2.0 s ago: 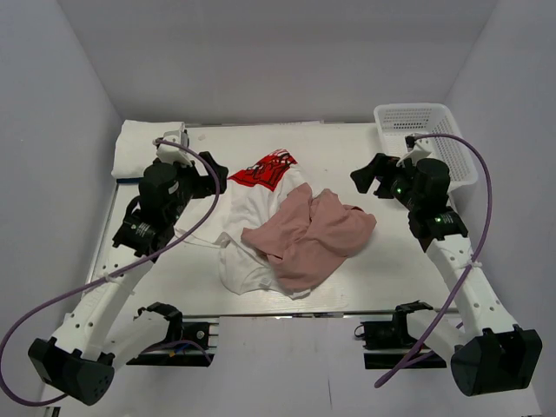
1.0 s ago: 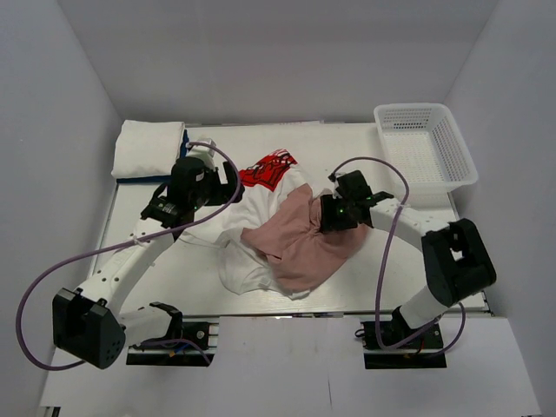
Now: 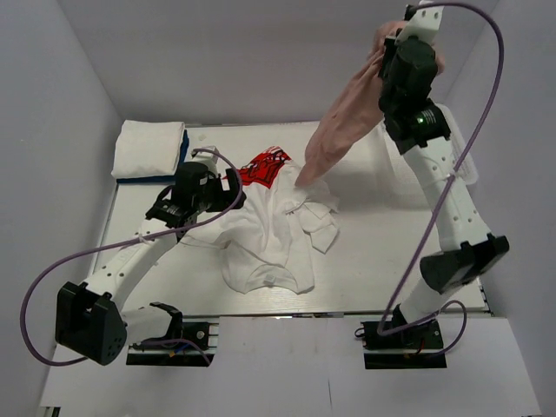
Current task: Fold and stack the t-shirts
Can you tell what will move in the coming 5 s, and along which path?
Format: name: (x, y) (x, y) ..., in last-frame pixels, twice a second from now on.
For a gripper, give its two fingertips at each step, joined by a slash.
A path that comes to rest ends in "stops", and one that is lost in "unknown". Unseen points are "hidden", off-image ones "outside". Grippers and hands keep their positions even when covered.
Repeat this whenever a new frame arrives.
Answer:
pink t-shirt: (365, 104) (448, 89) (424, 143) (417, 155) stops
robot's left gripper: (218, 198)/(245, 196) (221, 202)/(247, 200) (222, 201)/(249, 199) (222, 202)/(248, 199) (213, 207)/(240, 204) (210, 212)/(237, 208) stops
robot's right gripper: (402, 49)/(402, 49) (484, 30)/(484, 30) (425, 125)/(425, 125) (405, 134)/(431, 142) (283, 181)/(304, 174) (275, 223)/(296, 218) (263, 217)/(281, 213) (276, 221)/(296, 217) (265, 217)/(278, 213) (264, 212)/(281, 207) (269, 235)/(288, 227)

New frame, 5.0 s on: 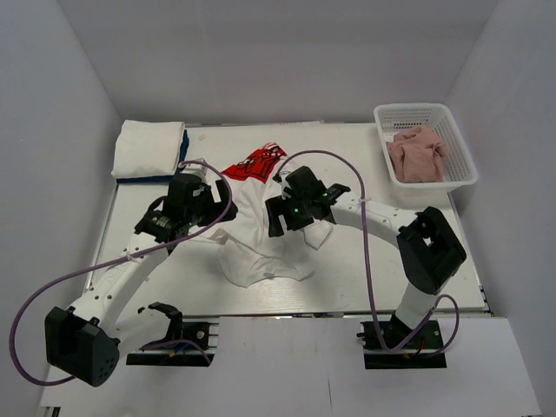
white t-shirt with red print: (252, 201) (252, 201) (253, 199) (258, 183) (283, 156) (365, 114) (437, 116) (420, 143) (417, 146) stops
robot's left gripper: (209, 213)/(236, 208) (209, 214)/(236, 209) (209, 215)/(236, 210) (208, 214)/(235, 209) (208, 212)/(235, 207) (208, 211)/(236, 206) (212, 212)/(239, 207) (216, 212)/(243, 207) (218, 216)/(244, 211) (221, 216)/(247, 211) (224, 208)/(250, 203)
robot's right gripper: (270, 234)/(289, 227) (262, 230)/(277, 223) (257, 218)/(258, 218) (259, 165)/(259, 165) outside outside outside (444, 114)/(444, 114) (402, 149)/(420, 154) (390, 112)/(413, 117) (381, 124)/(400, 131)

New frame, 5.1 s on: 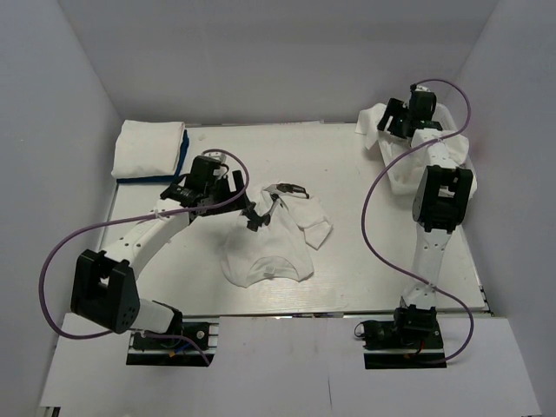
white t-shirt with red print: (417, 146) (416, 147) (417, 146) (418, 148) (420, 150) (422, 151) (424, 154) (426, 157) (423, 157) (421, 155) (419, 151)
robot's left gripper: (224, 209)/(250, 204) (224, 212)/(250, 207) (226, 213)/(252, 207) (230, 212)/(255, 207) (233, 211)/(257, 206) (233, 210)/(257, 205) (235, 213)/(259, 207) (235, 211)/(259, 206) (230, 203)/(255, 199) (221, 205)/(247, 200) (219, 205)/(246, 199)
robot's right gripper: (380, 125)/(399, 131) (392, 134)/(392, 134) (389, 128)/(402, 131) (384, 132)/(402, 132) (401, 138)/(401, 138) (448, 87)/(448, 87) (434, 112)/(434, 112) (399, 133)/(417, 136) (426, 110)/(455, 120) (418, 157)/(442, 167) (396, 146)/(418, 154)

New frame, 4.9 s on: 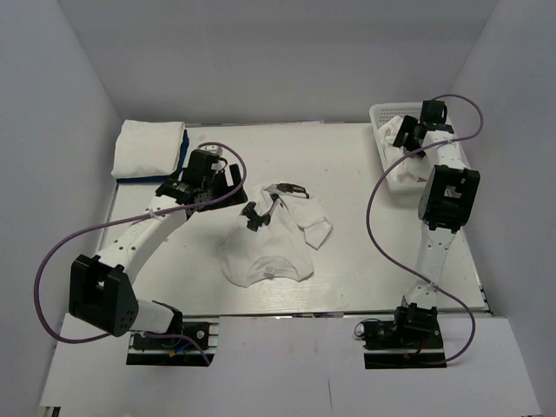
white t-shirt with dark print: (272, 235) (272, 235) (272, 235) (272, 235) (272, 222) (274, 210) (277, 201) (279, 193) (281, 226) stops
robot's left gripper: (219, 204)/(246, 198) (217, 203)/(244, 196) (206, 244)/(233, 235) (219, 274)/(242, 265) (237, 255)/(237, 255) (218, 135)/(218, 135) (158, 123)/(158, 123) (150, 115)/(150, 115) (187, 204)/(212, 195) (239, 198)/(266, 197) (308, 265)/(329, 283)
robot's right gripper: (397, 147)/(420, 155) (401, 131)/(425, 138) (325, 156)/(349, 156) (312, 234)/(336, 232) (320, 225)/(321, 225) (345, 135)/(345, 135) (427, 104)/(427, 104) (424, 104)/(424, 104) (342, 184)/(367, 182) (342, 188)/(368, 192) (357, 196)/(381, 207)

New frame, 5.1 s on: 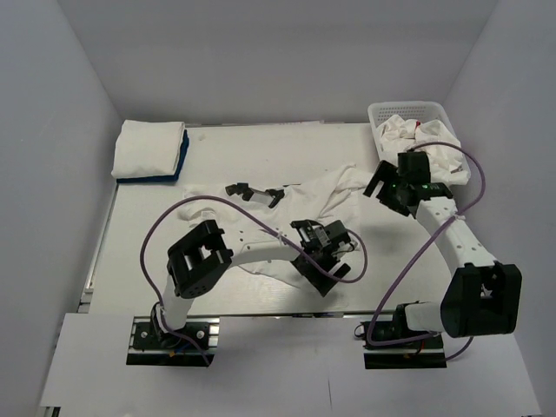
white t-shirt with dark print: (282, 226) (282, 226) (282, 226) (282, 212) (281, 197) (278, 186) (275, 180) (274, 183) (265, 218) (259, 231) (256, 228)
robot's left gripper: (305, 274)/(324, 293) (308, 280)/(320, 292) (314, 285)/(314, 285) (299, 205)/(299, 205) (251, 114)/(251, 114) (233, 96)/(233, 96) (235, 111)/(235, 111) (237, 151)/(237, 151) (233, 199)/(233, 199) (206, 208)/(206, 208) (206, 156)/(206, 156)
robot's right gripper: (365, 193)/(389, 206) (383, 184)/(405, 200) (387, 182)/(408, 199) (367, 194)/(389, 204) (340, 206)/(362, 212) (328, 207)/(351, 209) (324, 189)/(348, 191) (310, 209)/(334, 208) (309, 247)/(333, 241) (313, 213)/(339, 208) (328, 178)/(354, 179)

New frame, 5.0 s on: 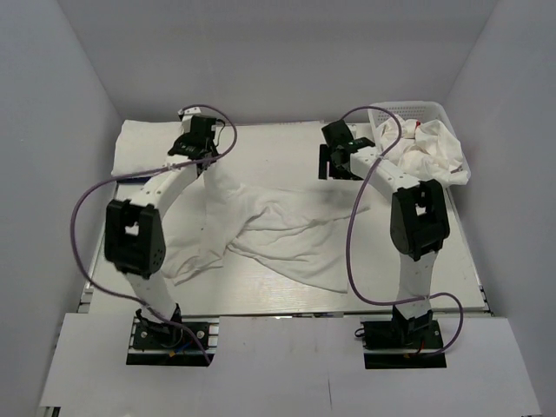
white t-shirt with dark print: (256, 228) (256, 229) (256, 229) (256, 229) (256, 229) (270, 200) (261, 134) (259, 117) (267, 130) (270, 103) (256, 70)
robot's left gripper: (206, 156)/(206, 156) (195, 165)/(219, 156) (207, 170)/(228, 164) (216, 170)/(216, 170) (210, 163)/(210, 163) (195, 133)/(195, 133) (131, 44)/(131, 44) (82, 21)/(82, 21) (103, 4)/(103, 4) outside (141, 14)/(141, 14)
robot's right gripper: (328, 178)/(354, 179) (352, 194)/(378, 200) (349, 194)/(372, 205) (344, 197)/(363, 207) (356, 199)/(361, 202) (364, 162)/(364, 162) (411, 69)/(411, 69) (461, 31)/(461, 31) (438, 22)/(438, 22) (397, 11)/(397, 11) (396, 30)/(396, 30)

